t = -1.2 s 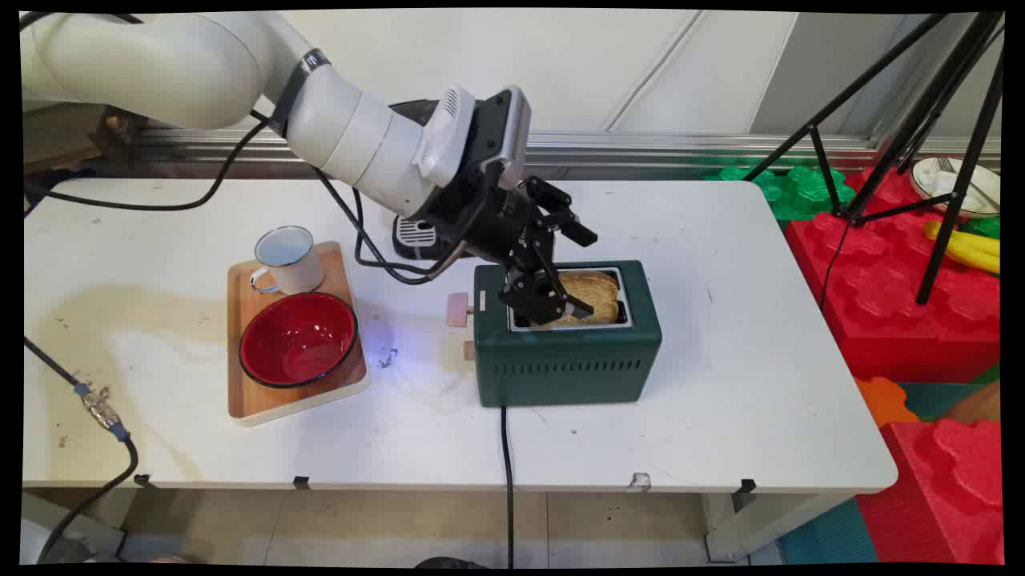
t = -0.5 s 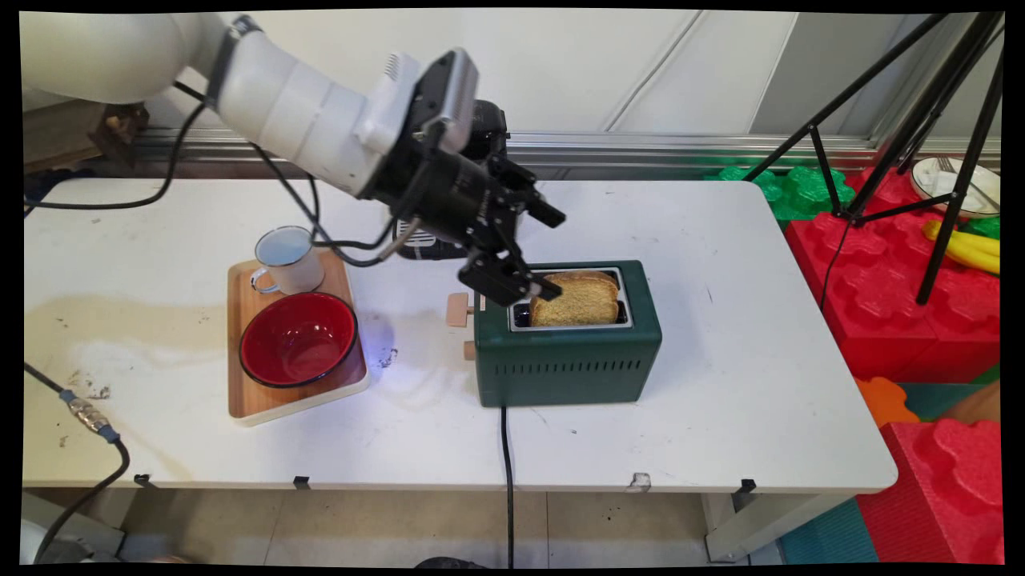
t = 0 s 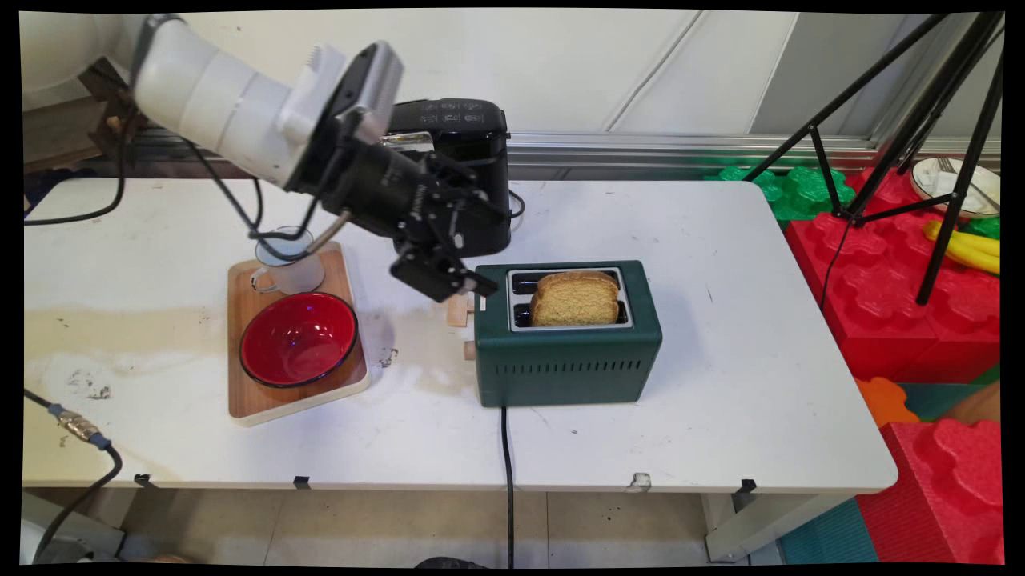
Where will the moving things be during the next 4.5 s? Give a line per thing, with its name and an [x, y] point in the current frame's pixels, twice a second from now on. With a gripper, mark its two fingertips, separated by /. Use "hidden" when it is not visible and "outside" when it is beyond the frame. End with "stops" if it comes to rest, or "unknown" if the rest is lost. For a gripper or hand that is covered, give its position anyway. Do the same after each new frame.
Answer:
slice of bread: [575, 299] [575, 299] [575, 299] [575, 299] [575, 299] [575, 299] [575, 302] [575, 310] [577, 319] [578, 325]
pink toaster lever: [458, 309] [458, 309] [458, 309] [458, 309] [458, 309] [458, 309] [459, 312] [461, 321] [464, 328] [466, 334]
robot gripper: [501, 219]/[493, 290] [472, 230]/[467, 298] [444, 240]/[440, 307] [449, 263]/[446, 300] [453, 286]/[448, 294] [461, 292]/[456, 300] [467, 298]/[462, 307] [471, 308]/[466, 317] [476, 318]/[472, 326] [479, 323]/[474, 331]

